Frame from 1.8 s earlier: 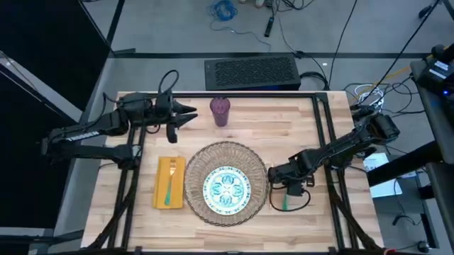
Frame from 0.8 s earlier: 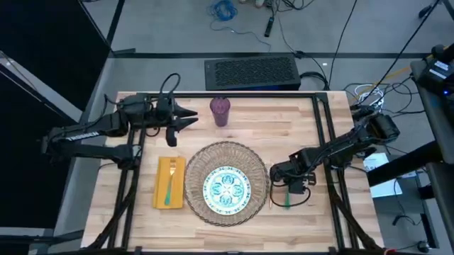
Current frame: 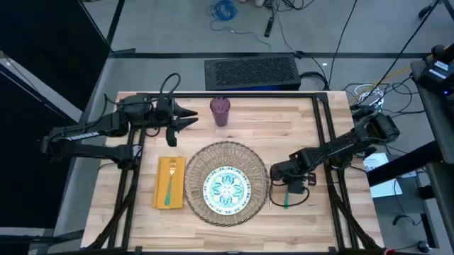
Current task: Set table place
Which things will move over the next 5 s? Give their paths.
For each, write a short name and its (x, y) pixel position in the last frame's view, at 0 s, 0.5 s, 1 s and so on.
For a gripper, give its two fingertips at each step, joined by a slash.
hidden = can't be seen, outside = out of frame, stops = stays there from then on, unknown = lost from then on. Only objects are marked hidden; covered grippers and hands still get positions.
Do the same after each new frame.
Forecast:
left gripper: (199, 119)/(198, 113) (199, 119)/(198, 113) (199, 119)/(198, 113) (199, 123)/(198, 117) (199, 123)/(199, 117) (199, 123)/(199, 117) (198, 123)/(198, 117) (192, 125)/(192, 119) (183, 123)/(183, 117) (181, 123)/(181, 116) (181, 120)/(180, 113)
right gripper: (284, 181)/(292, 181) (282, 181)/(289, 181) (281, 179)/(289, 177) (281, 172)/(289, 169) (282, 168)/(291, 166) (283, 164)/(292, 164) (286, 159)/(294, 162) (290, 163)/(295, 168) (286, 167)/(290, 173) (285, 166)/(288, 172) (268, 142)/(271, 148)

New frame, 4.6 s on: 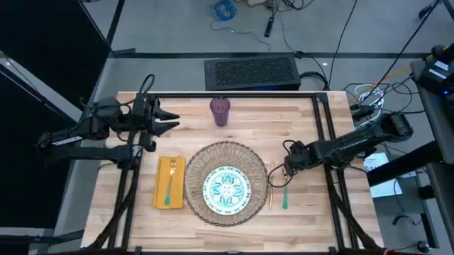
purple cup: (220, 111) (220, 111) (220, 111) (220, 111) (220, 112) (219, 112) (224, 113) (233, 112) (251, 113) (269, 127) (271, 135)
left gripper: (180, 123)/(180, 116) (181, 119)/(180, 113) (183, 114)/(180, 109) (186, 114)/(183, 109) (186, 114)/(183, 109) (186, 115)/(184, 110) (187, 116)/(184, 111) stops
right gripper: (285, 166)/(288, 172) (263, 136)/(266, 142) (241, 107)/(245, 113) (223, 101)/(229, 106) (223, 102)/(229, 108) (223, 103)/(230, 109) (227, 107)/(231, 111) (236, 106)/(239, 109) (254, 104)/(257, 106) (272, 119)/(276, 120) (275, 129)/(278, 130)

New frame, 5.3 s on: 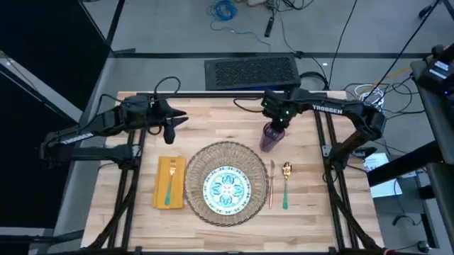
left gripper: (189, 118)/(187, 113) (189, 118)/(187, 113) (189, 118)/(187, 113) (189, 119)/(187, 114) (189, 119)/(187, 114) (189, 120)/(188, 115) (189, 121)/(188, 116) (189, 123)/(188, 117) (178, 126)/(177, 120) (172, 128)/(172, 123) (173, 119)/(171, 115)
right gripper: (275, 130)/(279, 132) (275, 131)/(279, 132) (275, 131)/(279, 132) (275, 132)/(279, 134) (272, 132)/(280, 136) (271, 128)/(280, 133) (270, 124)/(280, 129) (271, 120)/(281, 126) (289, 134)/(296, 143) (285, 161)/(286, 169) (292, 172)/(296, 180)

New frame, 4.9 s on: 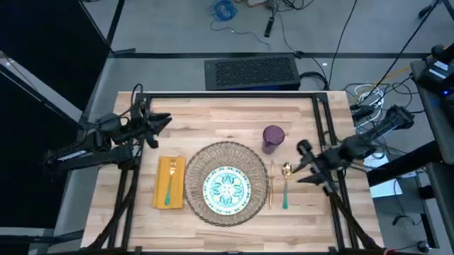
left gripper: (172, 118)/(171, 114) (175, 122)/(173, 118) (178, 127)/(175, 122) (179, 133)/(178, 128) (181, 138)/(179, 133) (181, 136)/(179, 131) (180, 134)/(178, 129) stops
right gripper: (292, 173)/(297, 181) (292, 167)/(295, 175) (292, 162)/(294, 169) (291, 160)/(293, 167) (291, 161)/(294, 169) (294, 171)/(299, 178) (293, 176)/(297, 184) (291, 170)/(294, 177) (289, 163)/(292, 171) (286, 164)/(290, 171) (284, 165)/(289, 171)

